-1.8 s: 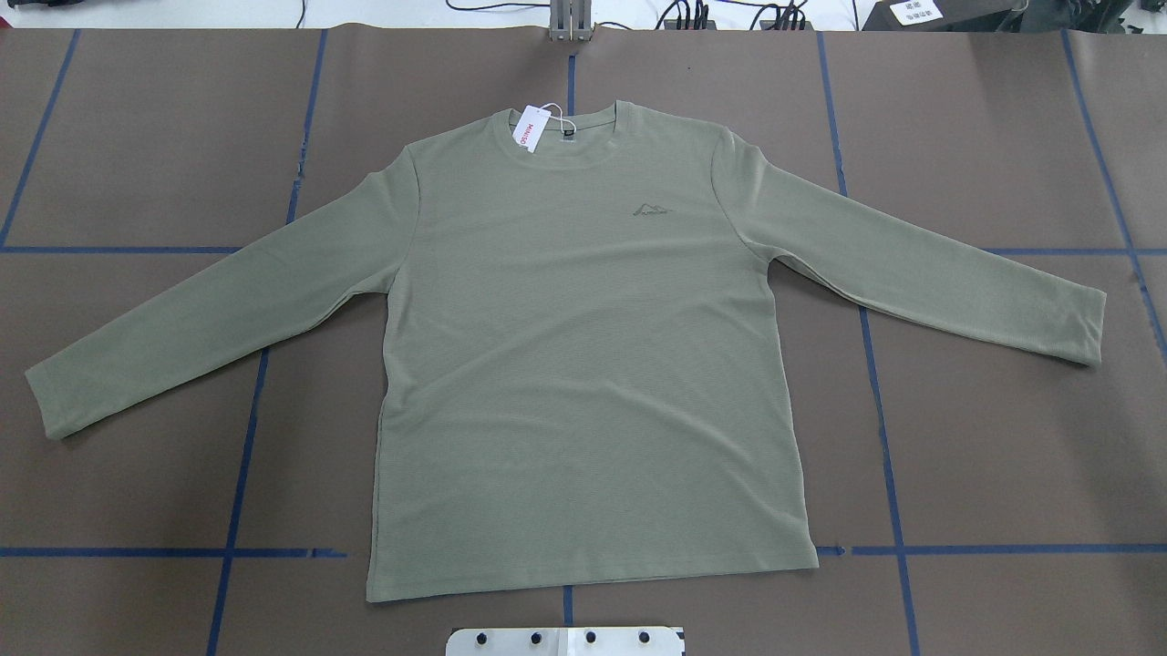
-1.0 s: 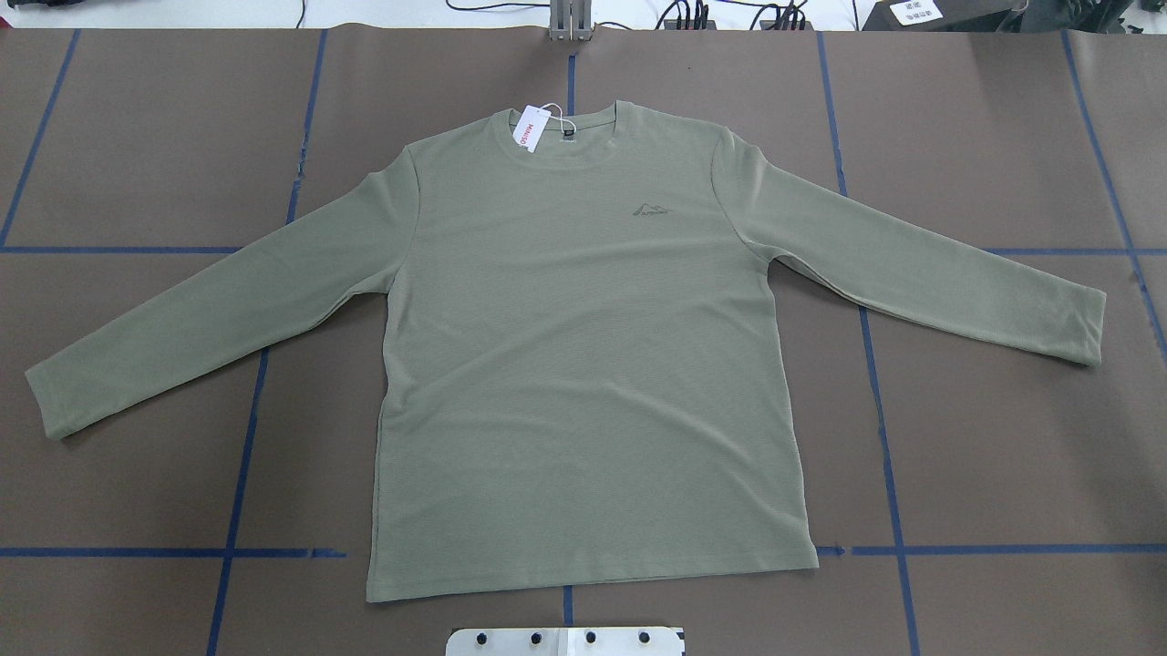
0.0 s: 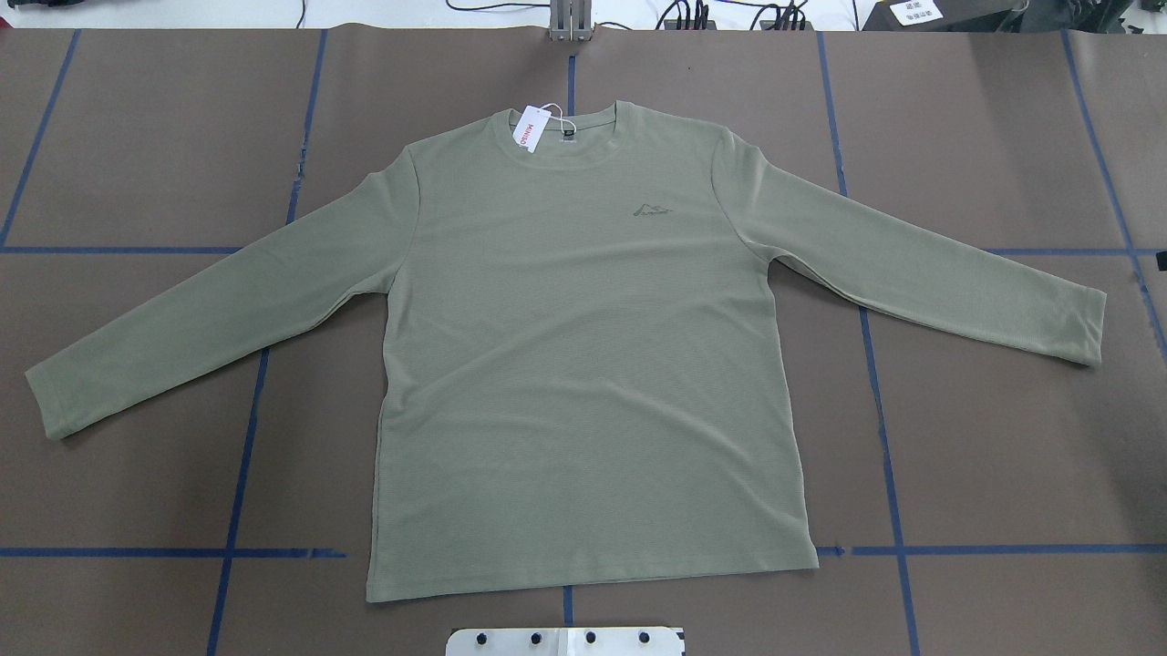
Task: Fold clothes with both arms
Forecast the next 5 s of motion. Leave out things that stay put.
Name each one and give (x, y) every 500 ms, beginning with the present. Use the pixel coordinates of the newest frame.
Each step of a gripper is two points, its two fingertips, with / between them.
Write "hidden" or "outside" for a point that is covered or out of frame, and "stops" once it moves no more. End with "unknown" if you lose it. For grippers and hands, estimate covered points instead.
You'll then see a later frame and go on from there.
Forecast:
olive green long-sleeve shirt: (574, 346) (574, 346) (574, 346) (574, 346) (574, 346) (574, 346) (572, 345) (558, 347) (540, 350) (534, 352) (531, 354)
robot's right gripper: (1161, 262)/outside (1088, 284)/(1134, 282) (1075, 291)/(1117, 290) (1071, 300)/(1111, 298) (1074, 299)/(1098, 298) (1072, 284)/(1075, 284) (1041, 227)/(1045, 227) (872, 166)/(875, 167) (625, 134)/(628, 135) (480, 190)/(483, 190) (419, 215)/(422, 216)

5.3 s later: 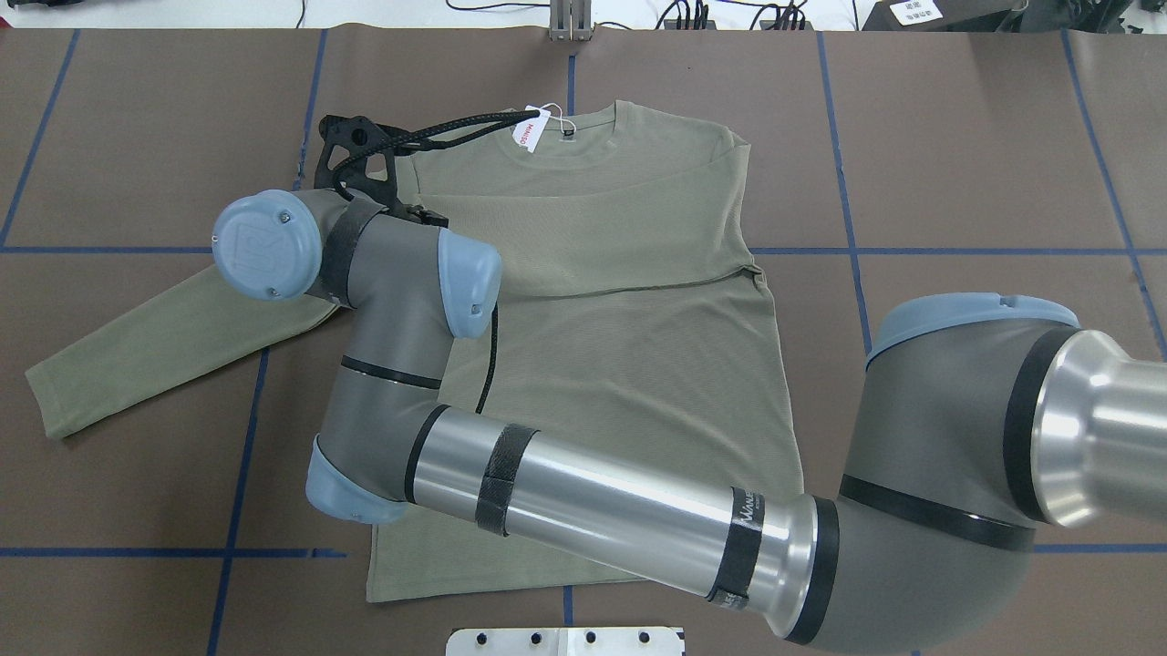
olive green long-sleeve shirt: (531, 354) (531, 354) (531, 354) (531, 354) (531, 354) (531, 354) (531, 354) (531, 354) (531, 354) (540, 353) (556, 352)
robot's left gripper: outside outside outside outside outside/(6, 351) (4, 358)/(52, 403) (24, 382)/(69, 428) (37, 394)/(78, 441) (62, 412)/(67, 417) (86, 331)/(87, 332) (205, 184)/(206, 185)
robot's right gripper: (412, 213)/(416, 213) (370, 190)/(420, 201) (408, 110)/(484, 126) (632, 63)/(711, 64) (911, 79)/(985, 67) (1035, 145)/(1108, 128) (1046, 153)/(1120, 136) (1047, 154)/(1120, 136) (1046, 153)/(1120, 135) (1054, 165)/(1128, 147) (1064, 178)/(1137, 162)

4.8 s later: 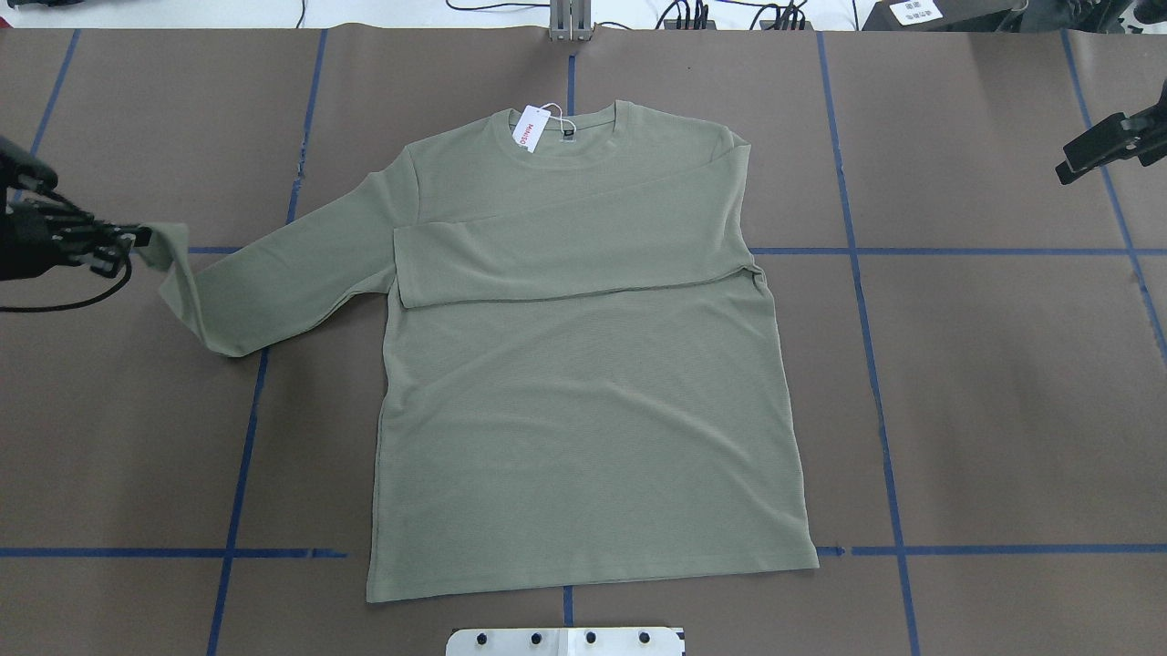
olive green long-sleeve shirt: (551, 352) (566, 354) (581, 356) stops
robot's left gripper: (154, 229)/(155, 230) (331, 116)/(333, 117) (534, 103)/(536, 103) (651, 173)/(653, 173) (694, 236)/(698, 237) (676, 226)/(731, 235) (538, 174)/(602, 191) (365, 122)/(419, 151) (307, 113)/(356, 147) (300, 118)/(349, 153) (300, 118)/(349, 153)
robot's right gripper: (1063, 177)/(1136, 160) (1064, 178)/(1138, 162) (1064, 175)/(1138, 159) (1065, 173)/(1140, 157) (1067, 172)/(1142, 156) (1040, 165)/(1112, 147) (888, 148)/(959, 132) (703, 163)/(773, 154) (603, 209)/(661, 202) (601, 247)/(648, 238) (611, 251)/(651, 242)

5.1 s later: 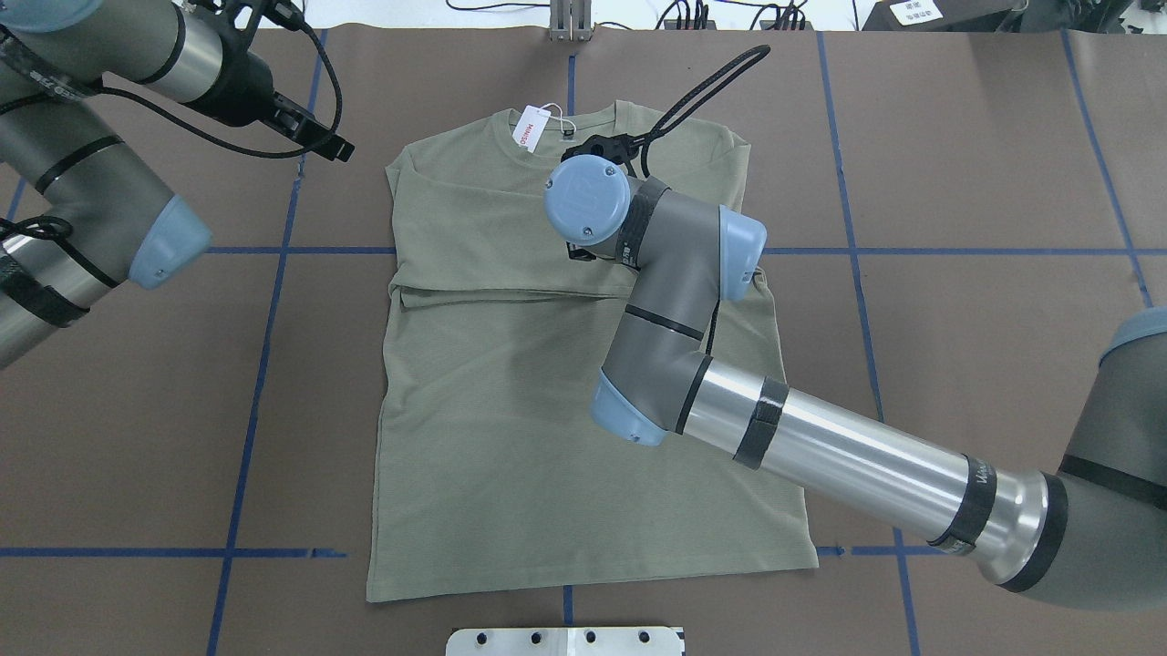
robot's left gripper: (300, 118)/(349, 153) (301, 117)/(349, 152) (303, 116)/(351, 150) (304, 116)/(354, 150) (302, 117)/(352, 151) (299, 142)/(354, 166) (317, 280)/(381, 289) (348, 445)/(409, 437) (366, 552)/(406, 537) (361, 571)/(401, 557) (368, 578)/(403, 567)
robot's right gripper: (613, 251)/(651, 242) (635, 248)/(636, 248) (665, 221)/(666, 221) (741, 208)/(742, 208) (744, 207)/(747, 206) (700, 230)/(751, 217) (731, 306)/(802, 311) (759, 434)/(828, 454) (781, 480)/(838, 504) stops

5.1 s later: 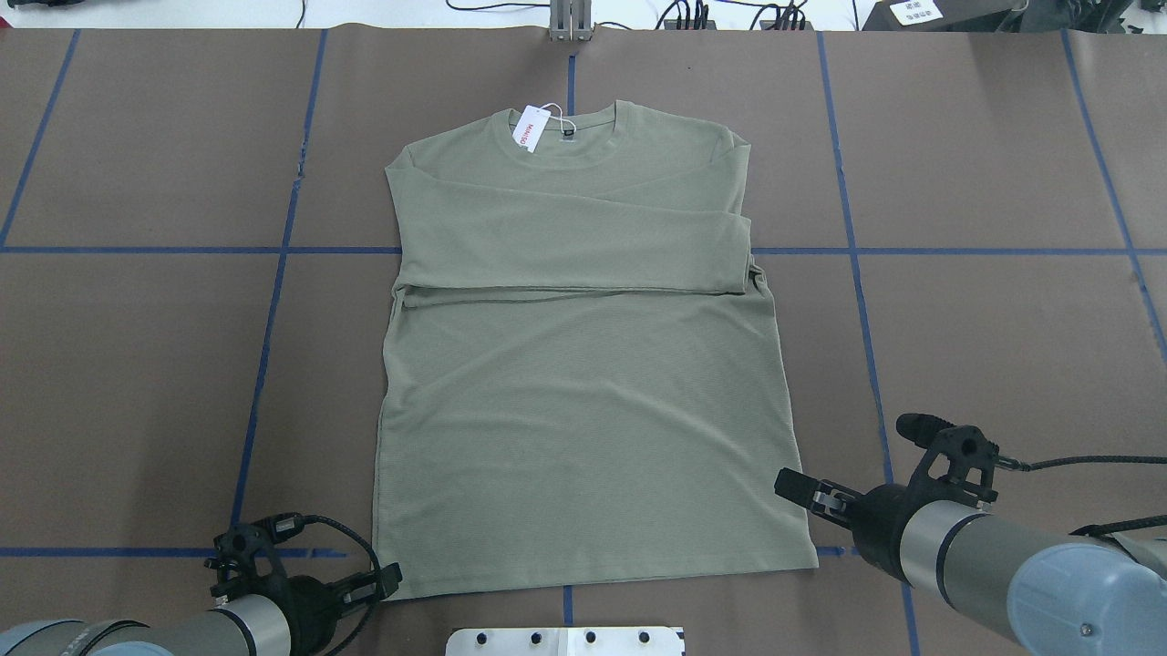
olive green long-sleeve shirt: (585, 357) (586, 356) (587, 356) (589, 355) (589, 355) (589, 355) (589, 355) (589, 358) (594, 391) (583, 351) (577, 327)
robot's left gripper: (371, 579)/(403, 569) (391, 577)/(393, 576) (406, 568)/(408, 567) (427, 557)/(429, 556) (428, 556)/(430, 555) (427, 556)/(429, 555) (427, 556)/(429, 555) (428, 557)/(430, 556) (396, 599)/(399, 598) (389, 507)/(392, 506) (388, 329)/(390, 329)
robot's right gripper: (780, 479)/(839, 503) (780, 482)/(839, 505) (784, 493)/(838, 518) (792, 516)/(833, 535) (786, 536)/(830, 554) (785, 544)/(827, 560) (789, 544)/(819, 556) (802, 544)/(803, 544) (846, 550)/(848, 551) (839, 467)/(841, 467) (761, 311)/(763, 312)

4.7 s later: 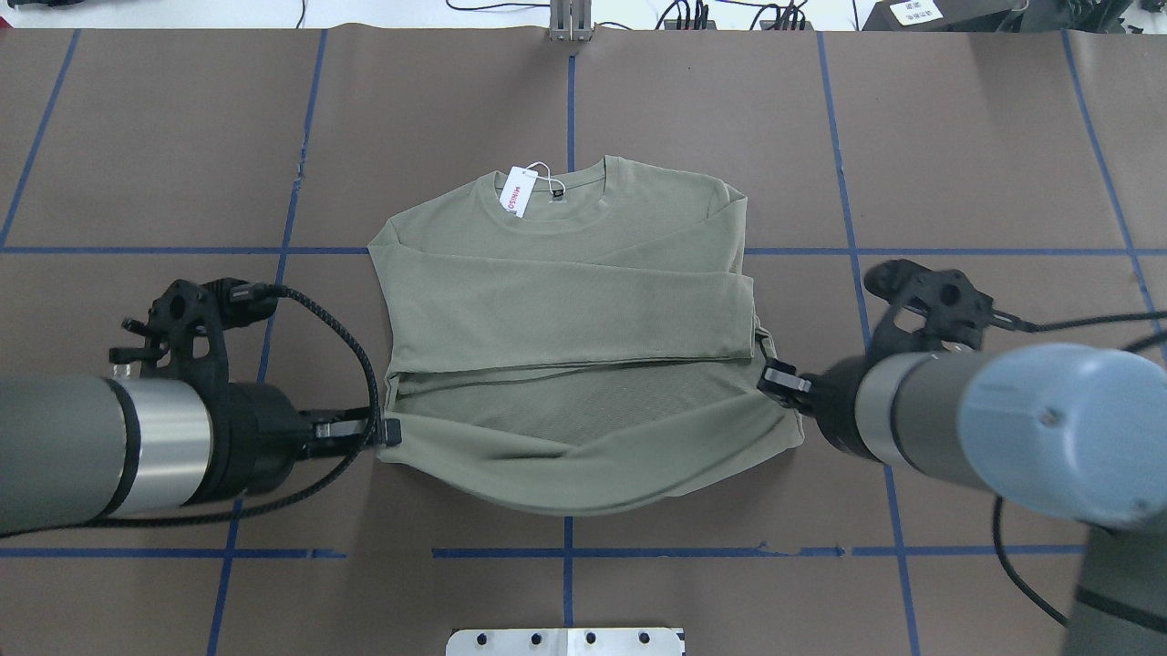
olive green long-sleeve shirt: (578, 335) (577, 321) (576, 306) (574, 292) (574, 292) (574, 292) (574, 292) (574, 292) (574, 292) (552, 283) (521, 270)
robot's left gripper: (393, 427)/(396, 427) (378, 275)/(381, 275) (371, 209)/(374, 209) (377, 207)/(379, 207) (378, 206)/(380, 206) (370, 208)/(416, 209) (352, 299)/(413, 304) (362, 366)/(418, 368) (378, 388)/(422, 391) (391, 396)/(393, 396) (336, 333)/(338, 333)
robot's right gripper: (788, 395)/(790, 395) (763, 270)/(765, 271) (742, 194)/(743, 195) (737, 174)/(739, 174) (748, 167)/(750, 167) (718, 169)/(757, 178) (699, 165)/(764, 177) stops

